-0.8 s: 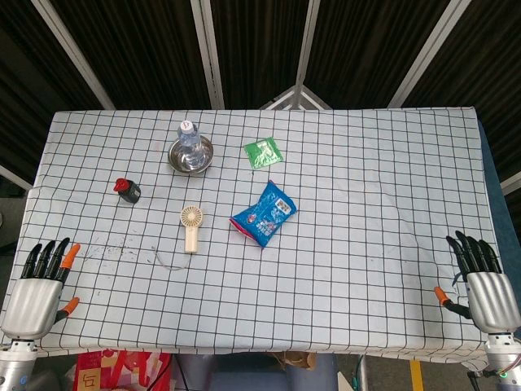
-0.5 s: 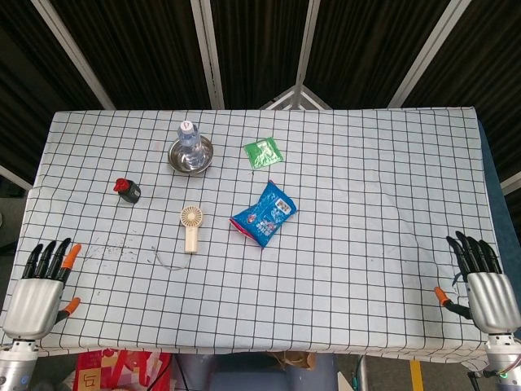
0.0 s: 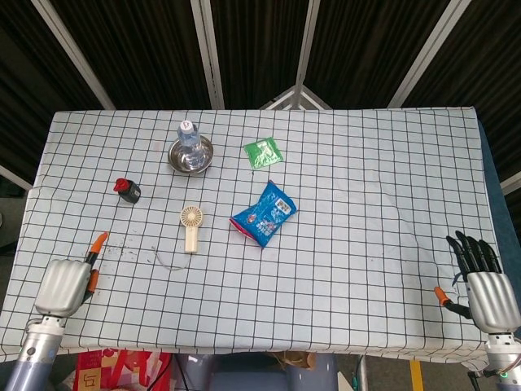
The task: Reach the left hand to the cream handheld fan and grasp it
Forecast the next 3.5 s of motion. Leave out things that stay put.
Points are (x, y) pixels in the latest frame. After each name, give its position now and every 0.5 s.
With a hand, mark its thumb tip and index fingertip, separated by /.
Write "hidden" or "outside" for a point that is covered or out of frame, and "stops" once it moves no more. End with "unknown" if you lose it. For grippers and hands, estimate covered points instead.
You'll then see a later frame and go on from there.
left hand: (96, 271)/(107, 233) (140, 264)/(152, 226) (169, 261)/(183, 224) (173, 263)/(188, 228) (175, 265)/(190, 228) (176, 266)/(191, 229) (176, 260)/(190, 222) (177, 249)/(188, 213)

